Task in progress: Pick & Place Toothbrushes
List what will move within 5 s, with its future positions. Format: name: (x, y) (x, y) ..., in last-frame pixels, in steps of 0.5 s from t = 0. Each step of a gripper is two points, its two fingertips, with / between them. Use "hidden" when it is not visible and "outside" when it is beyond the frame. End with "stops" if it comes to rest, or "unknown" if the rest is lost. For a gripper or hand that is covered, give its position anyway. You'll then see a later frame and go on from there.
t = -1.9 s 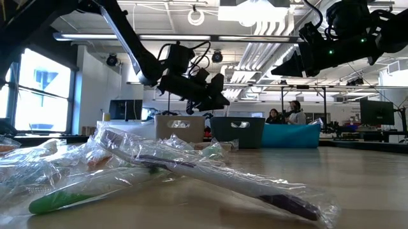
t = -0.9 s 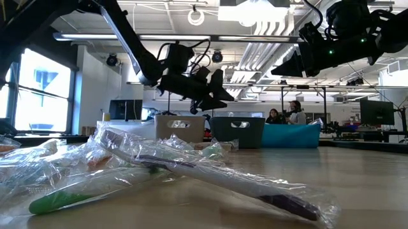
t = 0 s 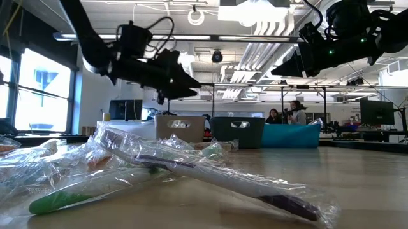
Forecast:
robot's left gripper: (198, 94)/(202, 87) (181, 85)/(185, 78) (155, 98)/(161, 89) (126, 120)/(136, 111) (127, 120)/(136, 111) (127, 120)/(136, 111) (105, 130)/(119, 125) (102, 131)/(116, 127) (96, 147)/(111, 146) (101, 146)/(116, 145) (98, 147)/(112, 146)

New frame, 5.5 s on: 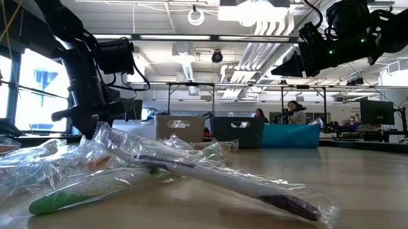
wrapped orange and white toothbrush: (92, 146) (92, 142) (91, 138) (102, 116) (114, 94) (129, 79) (149, 78) (170, 78) (177, 76) (194, 78) (215, 75)
robot's left gripper: (99, 147)/(106, 147) (103, 147)/(105, 147) (106, 142)/(107, 141) (119, 114)/(120, 113) (132, 89)/(132, 88) (148, 69)/(149, 68) (164, 66)/(165, 66) (179, 68)/(180, 67) (184, 66)/(185, 65) (198, 66)/(199, 66) (220, 67)/(221, 66)

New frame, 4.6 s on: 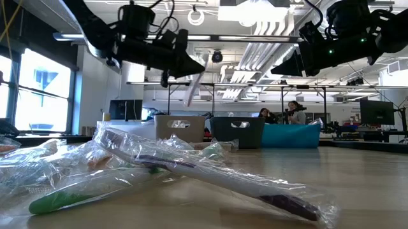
wrapped orange and white toothbrush: (197, 78) (216, 77) (221, 86) (226, 98) (224, 108) (223, 115) (223, 120) (226, 124) stops
robot's left gripper: (204, 70)/(204, 69) (224, 67)/(224, 66) (227, 77)/(227, 77) (229, 88)/(230, 88) (227, 100)/(227, 100) (223, 106)/(224, 105) (220, 110)/(225, 107) (226, 105)/(231, 100) (227, 105)/(233, 100) (231, 103)/(237, 98) (229, 109)/(235, 105)

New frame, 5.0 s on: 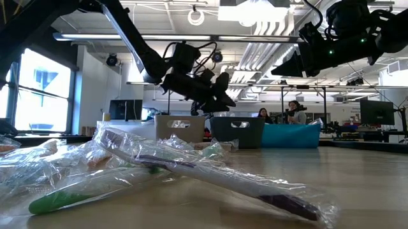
robot's left gripper: (229, 109)/(235, 105) (231, 90)/(236, 86) (204, 80)/(207, 75) (175, 63)/(177, 57) (155, 55)/(155, 50) (131, 46)/(130, 41) (109, 36)/(107, 31) (110, 39)/(108, 34) stops
robot's right gripper: (271, 73)/(272, 73) (271, 73)/(272, 73) (272, 74)/(272, 74) (272, 75)/(272, 75) (270, 71)/(270, 71) (266, 45)/(266, 45) (249, 45)/(249, 45) (203, 65)/(204, 66) (177, 77)/(178, 77) (173, 82)/(174, 82) (171, 106)/(178, 109)

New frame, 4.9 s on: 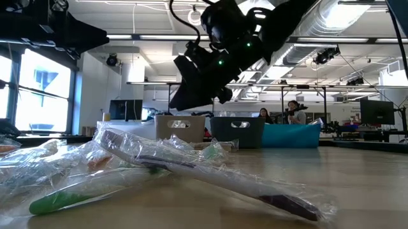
wrapped blue-grey and white toothbrush: (190, 150) (190, 150) (190, 150) (190, 151) (189, 151) (189, 151) (186, 148) (177, 133) (179, 92) (182, 64) (186, 61)
robot's right gripper: (172, 105)/(178, 108) (175, 112)/(183, 117) (171, 127)/(180, 133) (171, 142)/(181, 147) (167, 137)/(174, 142) (169, 139)/(173, 141) (170, 140)/(170, 140) (160, 123)/(160, 123) (165, 77)/(165, 77) (177, 48)/(177, 48) (181, 40)/(181, 40)

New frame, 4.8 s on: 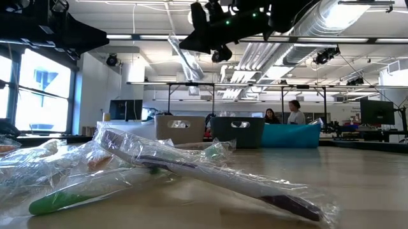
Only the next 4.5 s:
wrapped blue-grey and white toothbrush: (186, 59) (186, 64) (185, 68) (185, 79) (184, 95) (183, 104) (183, 112) (182, 123) (182, 127) (182, 127)
robot's right gripper: (180, 44)/(180, 44) (177, 46)/(177, 46) (187, 58)/(187, 58) (177, 64)/(177, 64) (180, 88)/(180, 88) (180, 96)/(180, 96) (180, 96)/(180, 96) (181, 98)/(182, 99) (176, 84)/(178, 88) (171, 74)/(171, 76)

